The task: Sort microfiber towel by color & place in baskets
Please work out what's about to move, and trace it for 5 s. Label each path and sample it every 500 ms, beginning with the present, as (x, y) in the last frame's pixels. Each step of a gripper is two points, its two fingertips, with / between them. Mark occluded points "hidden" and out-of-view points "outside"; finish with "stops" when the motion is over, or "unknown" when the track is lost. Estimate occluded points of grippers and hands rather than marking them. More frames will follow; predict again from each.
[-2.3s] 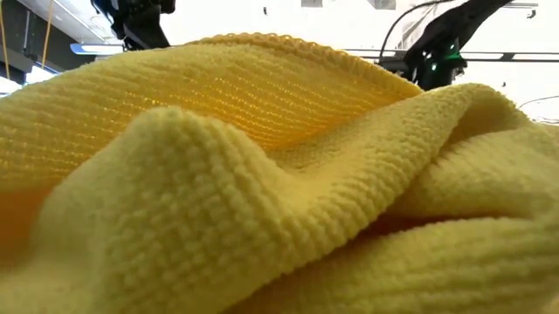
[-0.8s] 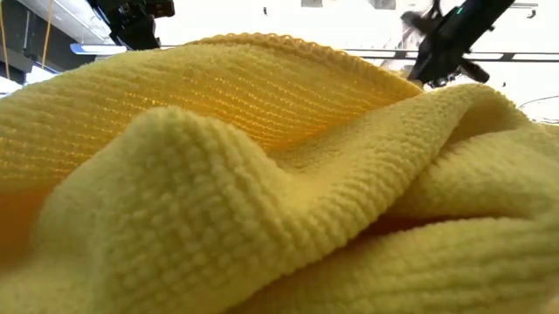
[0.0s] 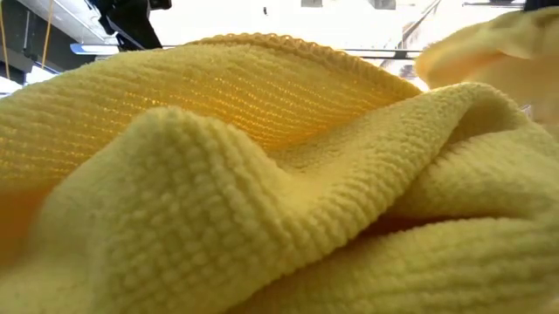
yellow microfiber towel: (498, 74) (537, 103) (537, 150) (535, 147) hidden hidden (520, 160) stops
robot's left gripper: (166, 68)/(164, 59) (166, 81)/(164, 73) (168, 92)/(166, 85) (168, 92)/(166, 84) (168, 92)/(166, 84) (168, 92)/(166, 85) (168, 92)/(167, 84) (183, 77)/(187, 64) (254, 60)/(257, 45) (299, 96)/(306, 92) (286, 160)/(292, 160)
robot's right gripper: (527, 31)/(527, 31) outside outside outside (503, 123)/(524, 124) (517, 177)/(540, 177) (486, 78)/(501, 81) (543, 71)/(544, 72) (523, 29)/(523, 30) (444, 38)/(444, 38) (438, 50)/(438, 50)

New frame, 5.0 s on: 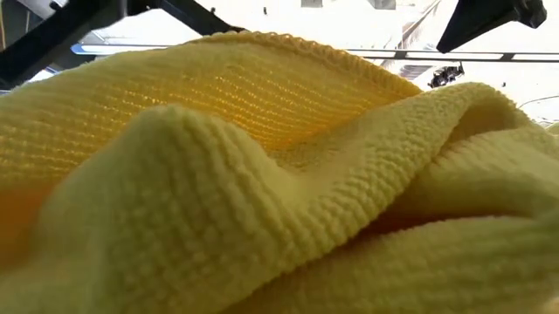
orange microfiber towel: hidden hidden hidden hidden (208, 58) (109, 69) (26, 103) hidden hidden hidden hidden
robot's left gripper: (286, 160)/(292, 160) (268, 193)/(271, 194) (261, 173)/(261, 173) (277, 92)/(277, 92) (204, 17)/(204, 17) (127, 44)/(127, 44) (78, 103)/(78, 103) (79, 148)/(79, 148) (72, 138)/(69, 137) (79, 112)/(75, 108) (98, 95)/(95, 87)
robot's right gripper: (438, 50)/(438, 50) (440, 54)/(440, 54) (455, 75)/(455, 75) (468, 80)/(468, 80) (451, 56)/(451, 56) (431, 48)/(431, 48) (414, 52)/(414, 52) (403, 59)/(403, 59) stops

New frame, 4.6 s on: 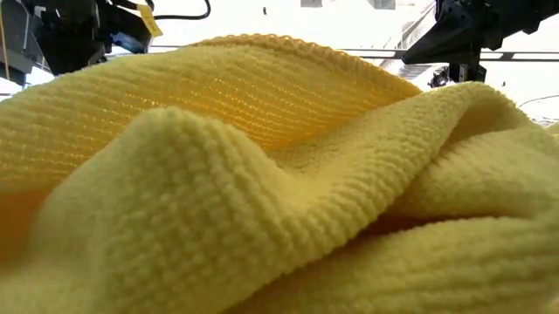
robot's left gripper: (83, 115)/(78, 111) (113, 77)/(111, 66) (145, 64)/(143, 51) (155, 44)/(152, 31) (103, 52)/(96, 48) (69, 35)/(62, 29) (81, 35)/(75, 30) (89, 30)/(84, 24) stops
robot's right gripper: (402, 60)/(402, 60) (402, 60)/(402, 60) (401, 61)/(401, 61) (403, 37)/(403, 37) (469, 18)/(469, 18) outside outside outside outside outside outside

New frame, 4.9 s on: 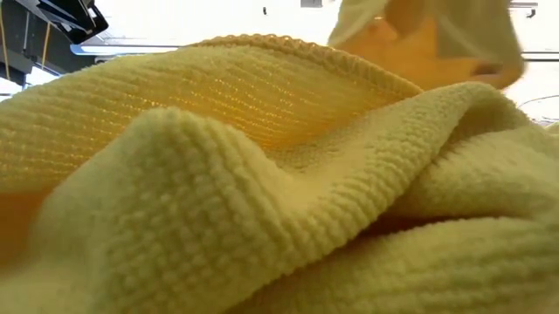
yellow microfiber towel: (425, 35) (418, 33) (469, 48) (505, 52) (511, 68) (531, 73) (520, 104) (520, 131) hidden (520, 138) hidden
robot's left gripper: (90, 28)/(85, 22) (88, 28)/(82, 21) (96, 31)/(91, 25) (117, 40)/(115, 35) (120, 42)/(118, 37) stops
robot's right gripper: outside outside outside outside (531, 19)/(531, 19) outside (493, 67)/(493, 67) (513, 148)/(513, 148) (509, 155)/(520, 157) (460, 111)/(481, 116) (476, 179)/(498, 179)

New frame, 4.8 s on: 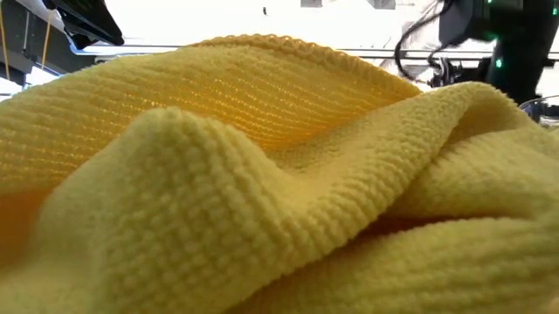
yellow microfiber towel: (279, 188) (279, 188) (279, 188) (279, 188) (279, 188) (279, 188) (298, 166) (343, 114) (389, 61) (459, 31) (522, 74)
robot's left gripper: (121, 43)/(120, 38) (121, 43)/(120, 39) (122, 43)/(119, 39) (120, 44)/(117, 40) (120, 44)/(117, 40) (120, 43)/(117, 40) (118, 43)/(114, 39) (112, 41)/(108, 37) stops
robot's right gripper: (467, 163)/(490, 165) (484, 149)/(505, 149) (460, 67)/(485, 74) (548, 7)/outside outside (493, 57)/(540, 113) (292, 156)/(302, 176) (366, 239)/(364, 238) (397, 29)/(397, 29) (471, 7)/(471, 7) outside

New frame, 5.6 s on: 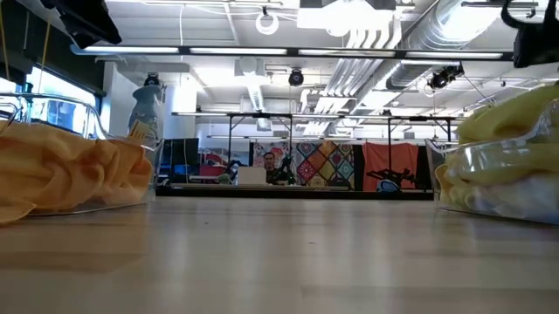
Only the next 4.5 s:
yellow microfiber towel: (524, 120) (532, 122) (531, 119) (531, 119) (533, 133) (535, 122) stops
yellow microfiber towel: (509, 169) (515, 171) (516, 171) (516, 171) (516, 171) (519, 170) stops
yellow microfiber towel: (512, 154) (518, 156) (519, 156) (519, 156) (519, 159) (521, 155) stops
clear plastic basket: (526, 167) (534, 166) (535, 166) (535, 166) (535, 166) (542, 165) stops
robot's left gripper: (118, 41)/(116, 36) (123, 42)/(121, 38) (125, 43)/(123, 38) (125, 44)/(123, 40) (128, 58)/(126, 55) (127, 60)/(125, 57) (127, 61)/(125, 57) stops
robot's right gripper: outside outside outside (554, 64)/(537, 72) outside outside outside outside outside (533, 64)/(535, 73)

